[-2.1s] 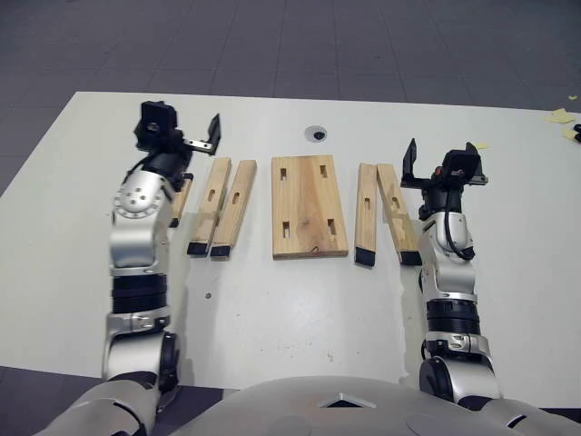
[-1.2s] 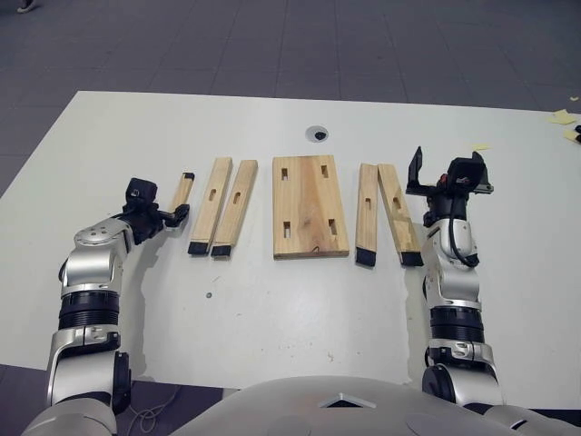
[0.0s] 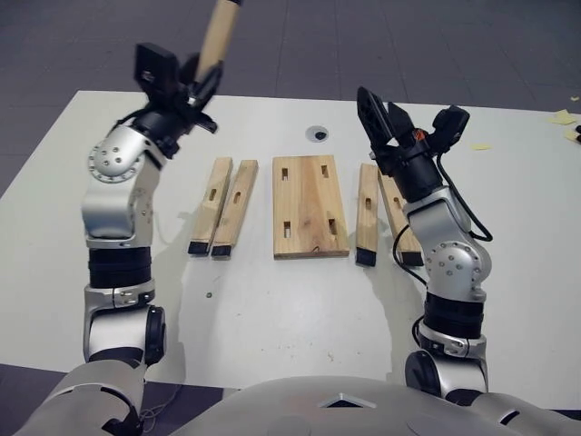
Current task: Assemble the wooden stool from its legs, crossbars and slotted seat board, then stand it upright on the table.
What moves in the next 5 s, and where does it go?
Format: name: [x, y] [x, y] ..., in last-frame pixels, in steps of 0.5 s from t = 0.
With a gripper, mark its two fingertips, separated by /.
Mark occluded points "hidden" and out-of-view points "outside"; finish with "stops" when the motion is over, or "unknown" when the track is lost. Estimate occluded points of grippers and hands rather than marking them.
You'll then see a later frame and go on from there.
short wooden crossbar with two black ends: [216, 43] [289, 94] [320, 117] [324, 122] [360, 137] [406, 178] [403, 175] [398, 182] [395, 180] [401, 183] [403, 185]
slotted wooden leg with black tip: [367, 213] [367, 213] [367, 213] [367, 213] [367, 213] [367, 213] [367, 213] [371, 213] [378, 214] [385, 215] [389, 215]
left gripper: [197, 54]/[221, 62] [271, 101]/[287, 114] [302, 124]/[316, 138] [305, 130]/[320, 143] [250, 111]/[272, 117] [145, 76]/[184, 57] [172, 98]/[218, 80] [182, 104]/[228, 88] [189, 108]/[236, 96] [191, 111]/[241, 103] [191, 113]/[240, 106]
right gripper: [360, 87]/[390, 103] [337, 79]/[359, 90] [332, 81]/[349, 89] [339, 90]/[353, 94] [376, 108]/[389, 111] [420, 155]/[431, 157] [418, 153]/[429, 155] [408, 160]/[420, 160] [400, 157]/[413, 156] [406, 161]/[419, 159] [410, 156]/[426, 155]

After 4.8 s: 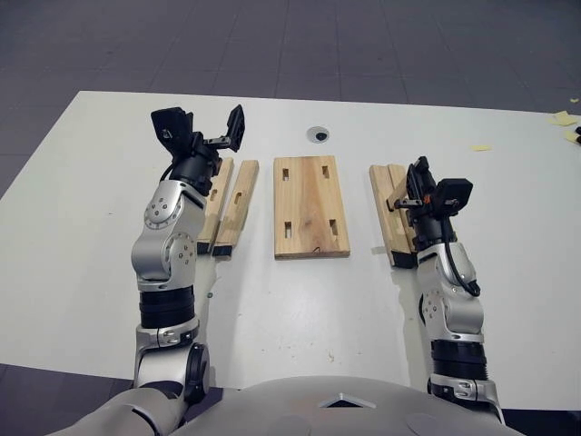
left gripper: [191, 113]/[240, 104] [192, 114]/[241, 107] [199, 120]/[247, 114] [202, 123]/[250, 116] [205, 123]/[253, 117] [206, 124]/[253, 119] [206, 125]/[254, 119] [207, 125]/[254, 120] [207, 125]/[254, 120] [208, 127]/[254, 121] [206, 132]/[252, 126]
right gripper: [410, 164]/[424, 163] [410, 143]/[429, 144] [389, 78]/[432, 78] [363, 100]/[407, 99] [375, 65]/[420, 67] [371, 93]/[413, 93] [372, 81]/[414, 83] [376, 54]/[419, 58] [380, 26]/[425, 33] [380, 71]/[413, 85] [462, 45]/[493, 44]

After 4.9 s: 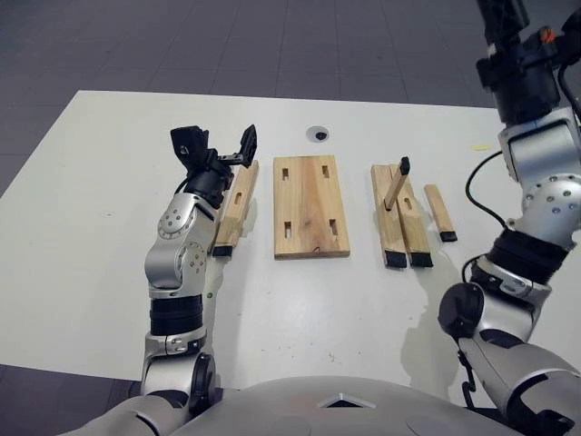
short wooden crossbar with two black ends: [396, 183] [396, 183] [396, 183] [394, 182] [391, 177] [385, 169] [377, 165] [375, 166] [371, 157] [364, 135] [354, 118]
slotted wooden leg with black tip: [387, 214] [387, 214] [387, 214] [384, 213] [382, 208] [376, 200] [368, 198] [367, 197] [368, 190] [371, 172] [372, 157]
slotted wooden leg with black tip: [409, 214] [409, 214] [409, 213] [418, 207] [424, 203] stops
left gripper: [207, 130]/[253, 124] [202, 138]/[249, 132] [203, 139]/[250, 134] [204, 140]/[251, 135] [205, 142]/[251, 136] [206, 143]/[252, 138] [206, 144]/[253, 138] [207, 145]/[253, 140] [208, 146]/[253, 138] [211, 138]/[250, 123] [219, 117]/[247, 83]
right gripper: [481, 0]/[513, 0] [385, 226]/[412, 222] [372, 243]/[401, 230] [368, 245]/[399, 229] [367, 242]/[399, 224] [370, 233]/[404, 216] [365, 231]/[400, 215] [362, 233]/[392, 219] [372, 219]/[396, 209] [378, 193]/[403, 184] [378, 169]/[402, 160]

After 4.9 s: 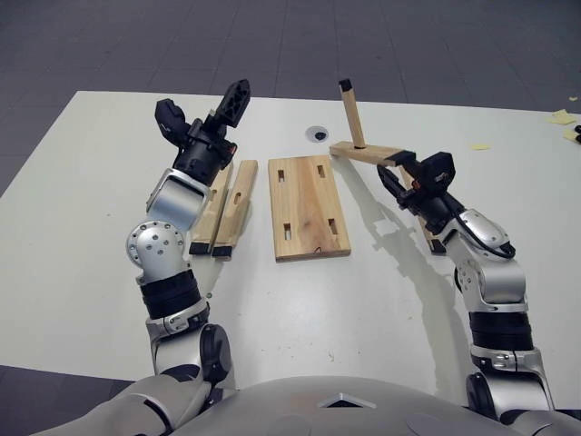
short wooden crossbar with two black ends: [352, 114] [363, 134] [374, 154] [378, 163] [358, 128] [337, 93] [326, 86] [330, 98] [332, 107] [309, 100] [282, 117]
slotted wooden leg with black tip: [372, 154] [373, 169] [374, 184] [371, 191] [355, 166] [338, 140] [324, 140] [318, 142] [307, 139] [271, 121] [234, 112]
left gripper: [218, 114]/[246, 80] [224, 127]/[252, 95] [230, 139]/[258, 110] [237, 147]/[265, 120] [249, 134]/[276, 109] [261, 122]/[287, 98] [253, 105]/[274, 73] [255, 97]/[271, 74] [253, 90]/[266, 76] [219, 71]/[233, 57] [194, 52]/[211, 39]
right gripper: [378, 164]/[402, 156] [379, 185]/[402, 176] [380, 205]/[402, 195] [378, 217]/[400, 205] [364, 193]/[387, 179] [350, 168]/[375, 153] [338, 169]/[363, 152] [334, 177]/[357, 159] [333, 185]/[355, 166] [337, 202]/[364, 178] [339, 238]/[375, 209]

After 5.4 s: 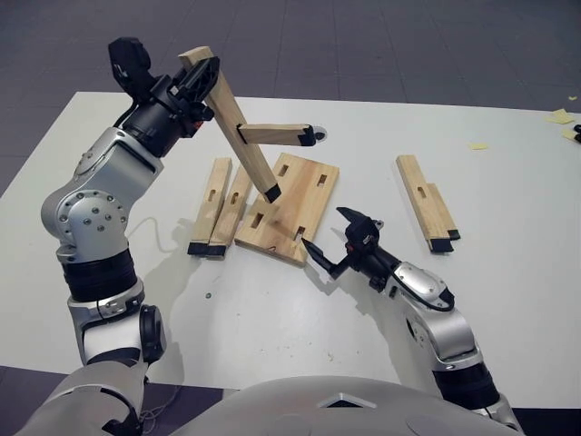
short wooden crossbar with two black ends: [277, 134] [251, 154] [250, 163] [255, 171] [264, 175] [272, 179] [274, 175] [273, 169] [270, 166] [267, 164] [266, 163]
slotted wooden leg with black tip: [232, 126] [208, 154] [208, 166] [211, 171] [218, 170] [226, 170] [227, 168] [226, 163] [224, 161] stops
left gripper: [202, 69]/[218, 58] [168, 104]/[183, 94] [166, 118]/[181, 109] [169, 123]/[187, 114] [180, 121]/[200, 112] [190, 118]/[212, 110] [192, 114]/[215, 105] [190, 108]/[214, 101] [185, 108]/[209, 100] [180, 109]/[203, 100] [179, 108]/[201, 99]
right gripper: [301, 238]/[337, 208] [323, 231]/[361, 205] [328, 229]/[367, 203] [328, 229]/[367, 203] [328, 228]/[367, 202] stops

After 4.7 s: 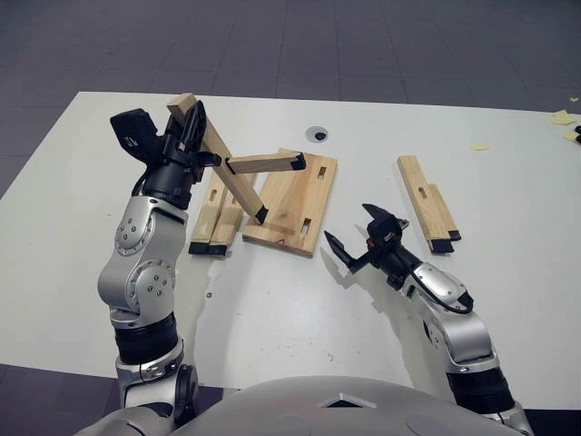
short wooden crossbar with two black ends: [265, 163] [267, 163] [269, 162] [261, 160] [254, 158] [260, 167] [265, 176] [270, 184] [274, 192] [279, 194] [283, 184]
slotted wooden leg with black tip: [220, 161] [221, 159] [221, 158] [215, 157] [208, 156] [214, 161] [220, 165] [225, 170] [228, 178] [233, 179] [238, 169]
left gripper: [178, 109]/[201, 100] [179, 108]/[202, 99] [180, 107]/[202, 98] [171, 106]/[194, 97] [163, 104]/[186, 96] [172, 112]/[196, 104] [181, 119]/[206, 111] [190, 127]/[215, 120] [193, 141]/[218, 134] [200, 145]/[225, 139] [205, 131]/[234, 125]

